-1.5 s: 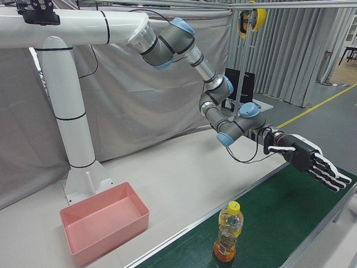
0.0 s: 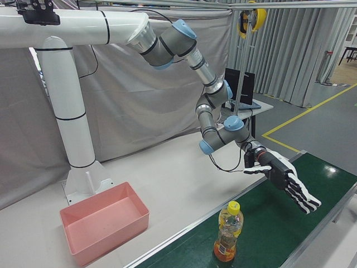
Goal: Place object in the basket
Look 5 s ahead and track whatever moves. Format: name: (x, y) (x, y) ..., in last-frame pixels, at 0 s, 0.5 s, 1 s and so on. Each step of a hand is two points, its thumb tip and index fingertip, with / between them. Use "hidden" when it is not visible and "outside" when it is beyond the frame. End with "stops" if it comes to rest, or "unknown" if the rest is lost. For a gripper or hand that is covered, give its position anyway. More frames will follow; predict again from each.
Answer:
tea bottle with yellow cap: (228, 233) (228, 233) (228, 233) (228, 233) (228, 233) (220, 224) (197, 215) (159, 204) (120, 193) (116, 199) (112, 204)
five-fingered robot hand: (244, 171)/(320, 204) (229, 183)/(303, 224) (215, 194)/(281, 242) (203, 206)/(253, 257) (201, 210)/(236, 249) (204, 216)/(224, 235) (185, 213)/(197, 223) (146, 200)/(154, 212) (108, 188)/(112, 202) (101, 187)/(105, 206) (95, 186)/(99, 210)

